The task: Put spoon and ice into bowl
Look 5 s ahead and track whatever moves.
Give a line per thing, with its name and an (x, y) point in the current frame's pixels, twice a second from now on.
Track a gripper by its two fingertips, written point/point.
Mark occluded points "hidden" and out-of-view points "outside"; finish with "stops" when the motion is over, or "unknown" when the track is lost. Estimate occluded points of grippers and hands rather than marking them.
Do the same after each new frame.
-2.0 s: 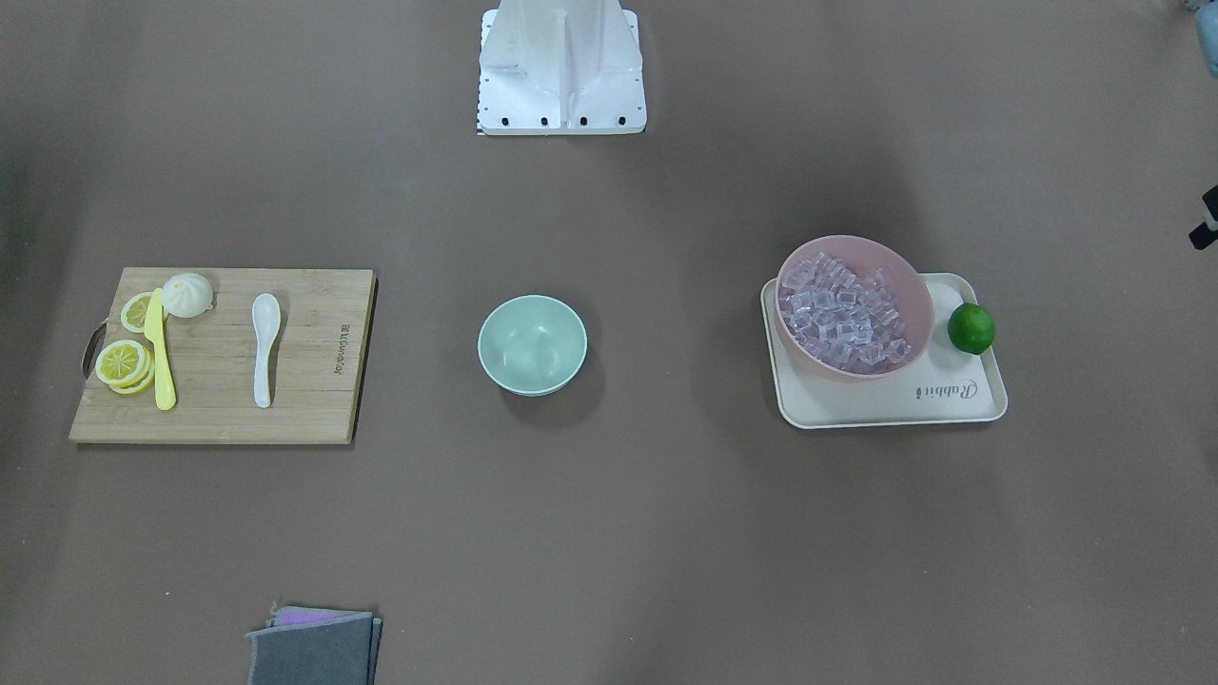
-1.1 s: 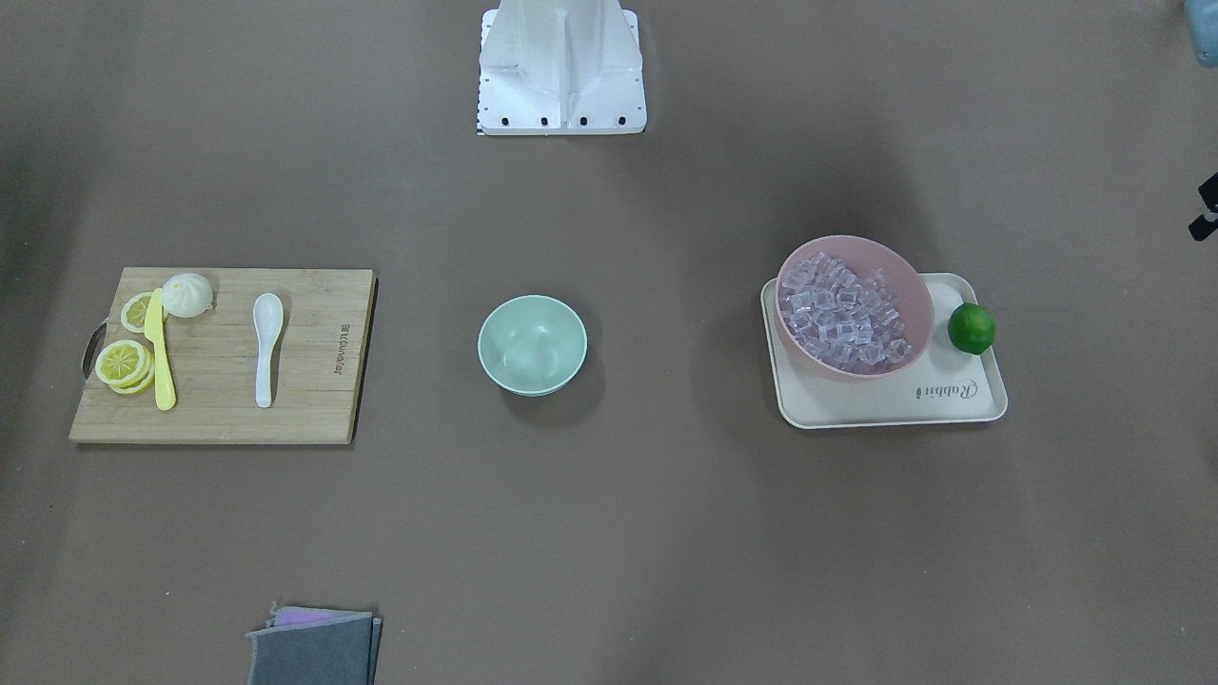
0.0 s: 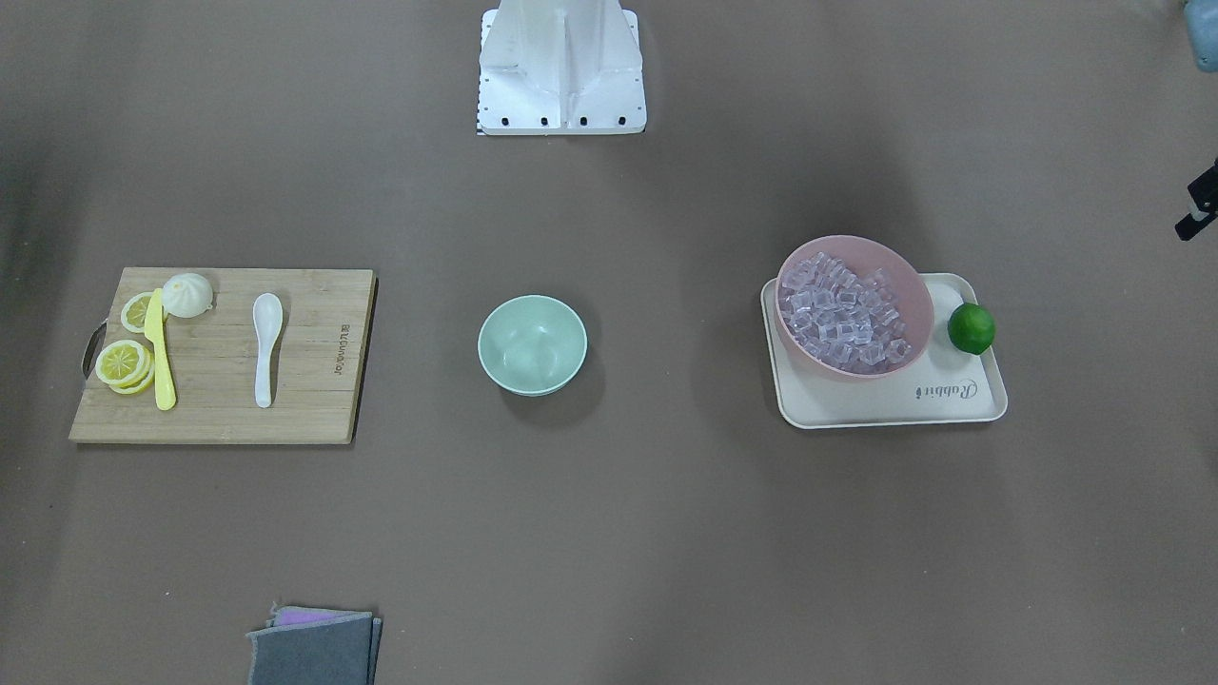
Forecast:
white spoon: (266, 346) (266, 346) (266, 346) (266, 346) (266, 346) (266, 346) (291, 345) (364, 341) (437, 337) (484, 342) (503, 355)
robot's left gripper: outside/(1184, 235) (1211, 257)/(1138, 247) (1096, 272)/(1024, 266) (995, 284)/(925, 277) (951, 298)/(880, 291) (948, 300)/(878, 293) (947, 297)/(876, 290) (946, 296)/(875, 289) (938, 291)/(868, 285) (932, 289)/(862, 282) (909, 288)/(840, 282)
robot's right gripper: outside outside outside (130, 361)/(64, 365) (253, 357)/(192, 361) (277, 358)/(228, 361) (280, 362)/(244, 364) (289, 362)/(278, 363) (419, 360)/(408, 359) (503, 359)/(492, 357) (514, 374)/(491, 368)

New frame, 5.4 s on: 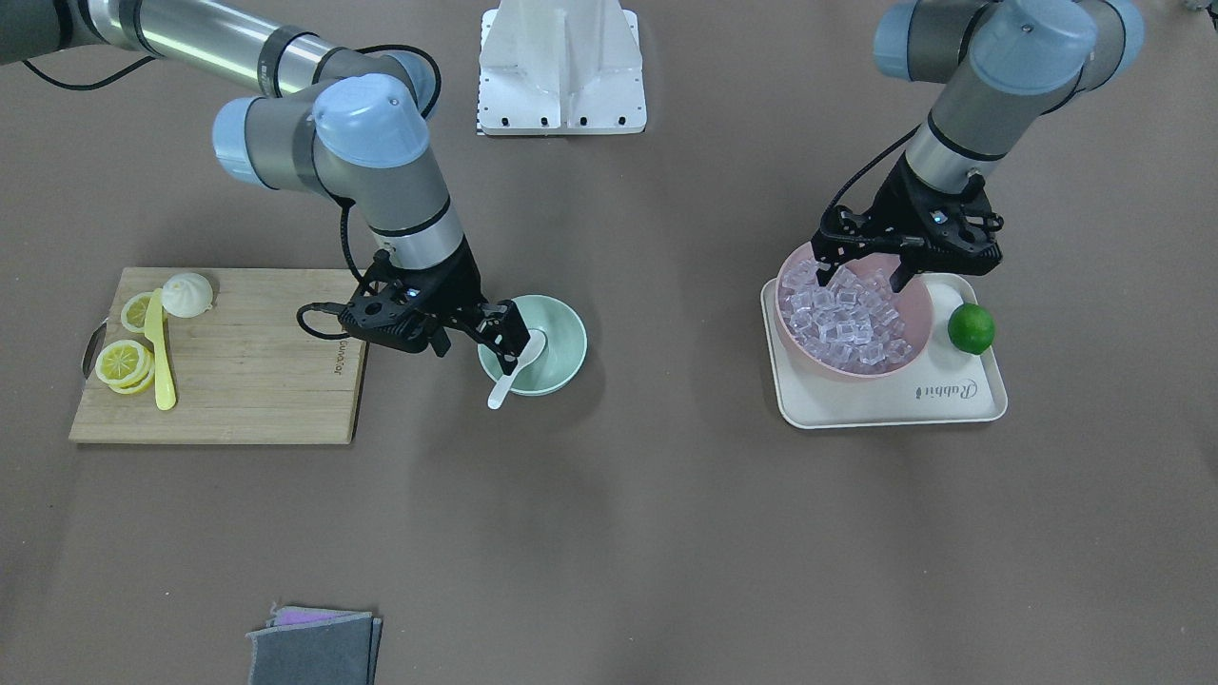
small clump of clear ice cubes: (851, 327) (851, 327) (851, 327) (851, 327) (851, 327) (851, 327) (849, 327) (806, 322) (764, 318) (716, 317) (649, 329)
robot's left gripper: (891, 288)/(823, 282) (893, 304)/(830, 294) (880, 320)/(822, 311) (877, 327)/(820, 319) (884, 327)/(821, 320) (888, 329)/(821, 323) (882, 331)/(822, 325) (866, 323)/(817, 318) (850, 313)/(798, 306) (726, 316)/(672, 306) (592, 325)/(539, 314)
robot's right gripper: (510, 371)/(450, 355) (422, 355)/(356, 343) (338, 349)/(269, 342) (295, 351)/(224, 346) (276, 352)/(205, 347) (274, 353)/(203, 348) (266, 352)/(195, 346) (260, 349)/(189, 344) (255, 350)/(185, 344) (179, 348)/(107, 345) (40, 350)/outside

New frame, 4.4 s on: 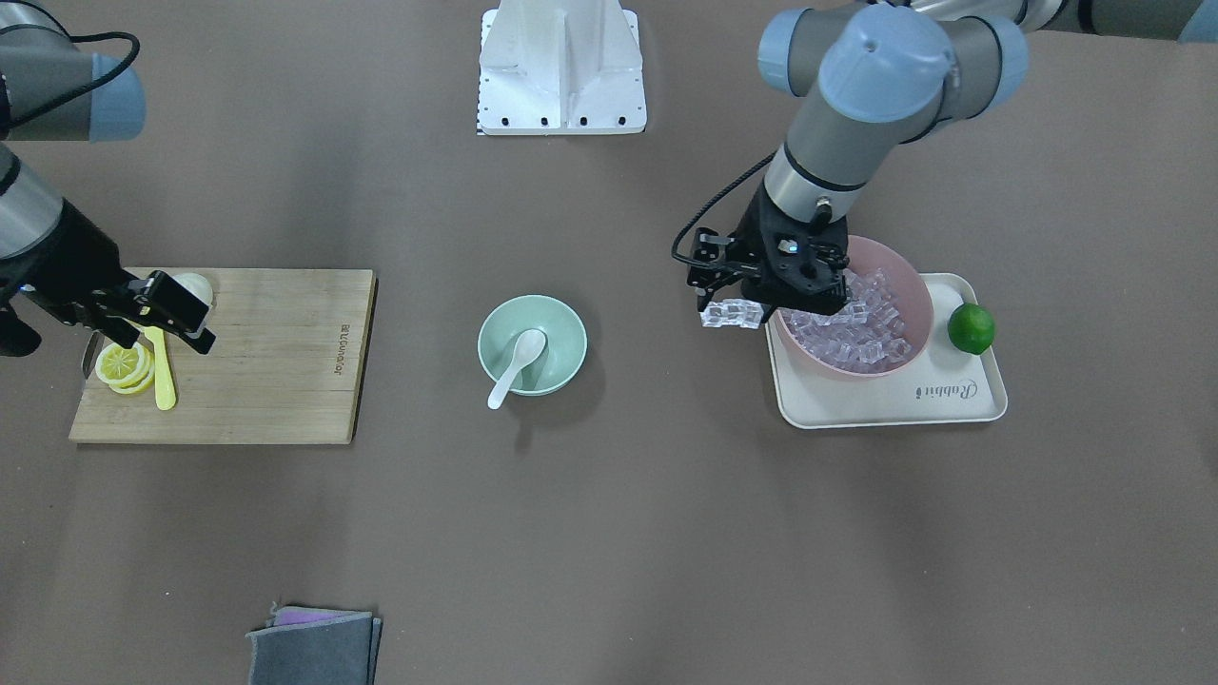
small clump of clear ice cubes: (731, 314) (664, 327) (596, 339) (540, 350) stops
robot's left gripper: (760, 318)/(706, 308) (611, 321)/(557, 311) (569, 337)/(511, 324) (665, 337)/(593, 320) (931, 323)/(852, 310) (1214, 268)/(1131, 253) outside/(1198, 218) outside/(1179, 218) stops
robot's right gripper: (211, 348)/(140, 343) (53, 349)/outside (29, 356)/outside (18, 365)/outside outside outside outside outside outside outside outside

